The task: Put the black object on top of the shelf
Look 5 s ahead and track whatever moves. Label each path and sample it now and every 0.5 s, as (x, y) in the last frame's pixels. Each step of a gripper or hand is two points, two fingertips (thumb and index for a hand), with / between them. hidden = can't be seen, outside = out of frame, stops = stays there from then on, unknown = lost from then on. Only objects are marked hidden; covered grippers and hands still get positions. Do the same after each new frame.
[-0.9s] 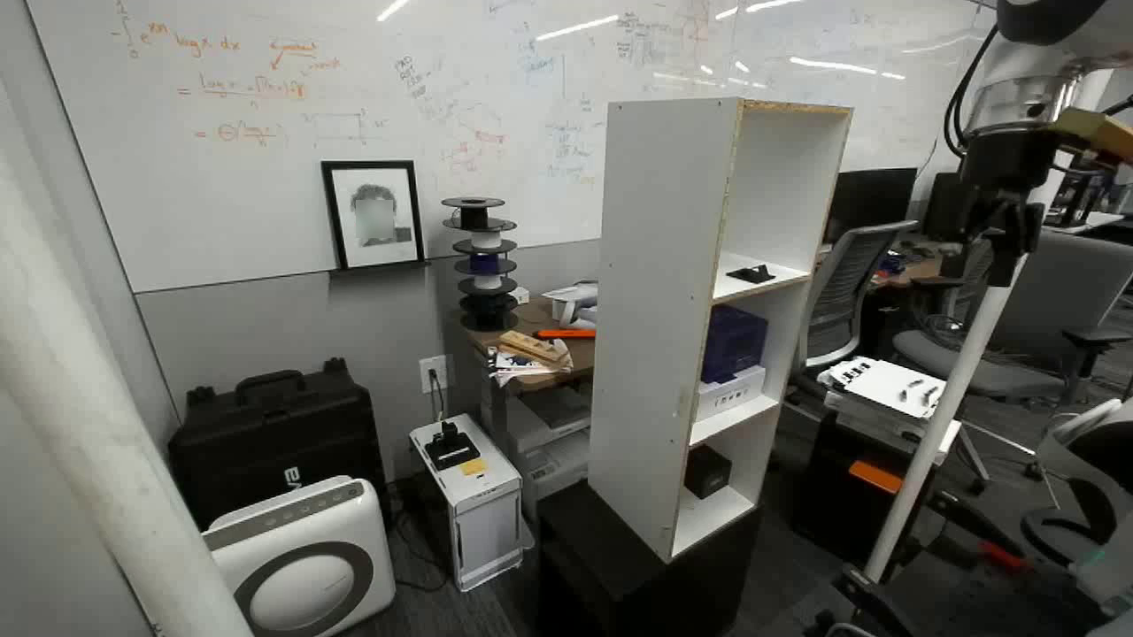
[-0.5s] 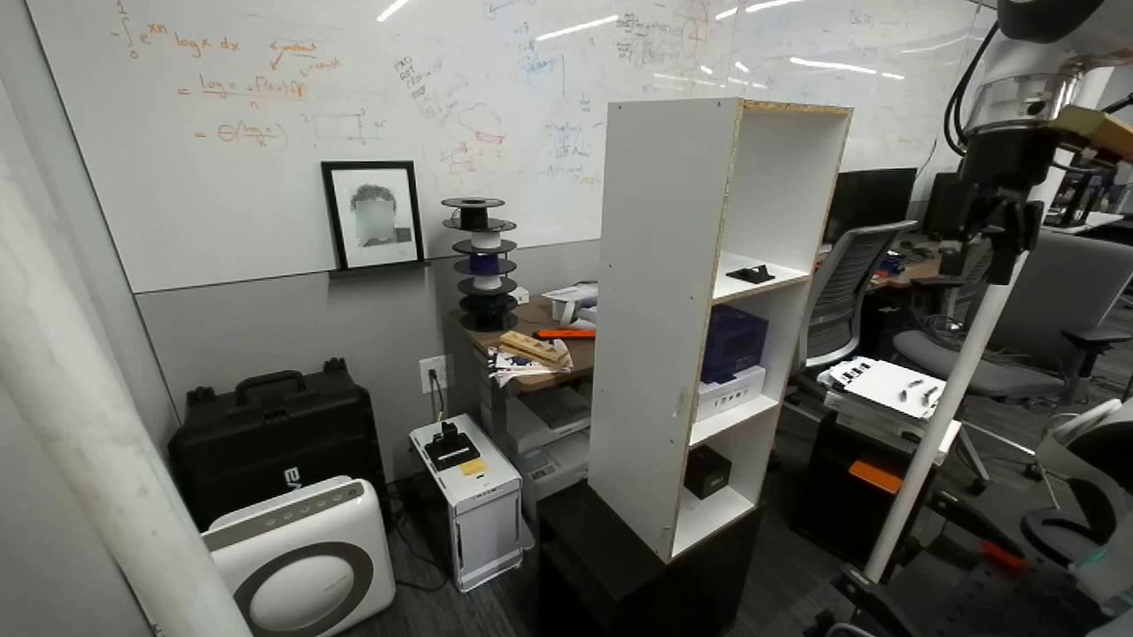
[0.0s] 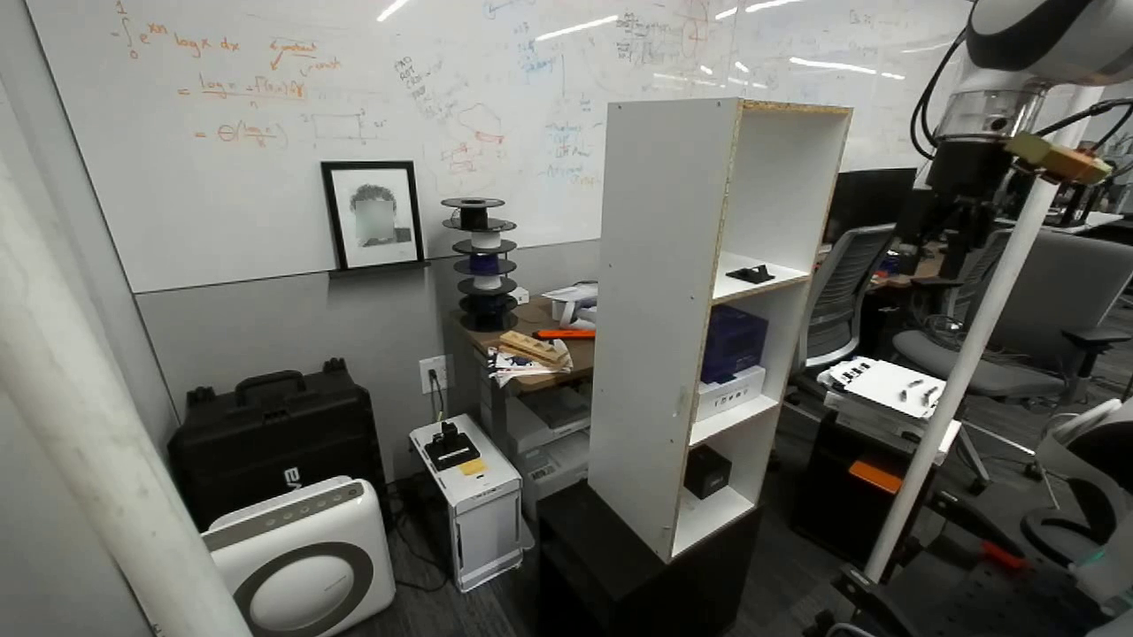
black plastic bracket: (751, 274) (751, 274) (751, 274) (750, 274) (748, 275) (755, 277) (787, 282) (851, 253) (919, 138) (895, 62) (826, 62)
human hand: outside outside outside outside outside outside outside outside outside (1122, 248)/(1089, 234) (1098, 265)/(1065, 251)
gripper: (947, 279)/(908, 276) (857, 266)/(821, 264) (814, 266)/(780, 271) (783, 269)/(750, 274) (760, 275)/(735, 277) (760, 276)/(741, 277) (803, 289)/(782, 289) (869, 269)/(846, 266) (939, 155)/(916, 143) (911, 72)/(892, 51) (835, 76)/(818, 56)

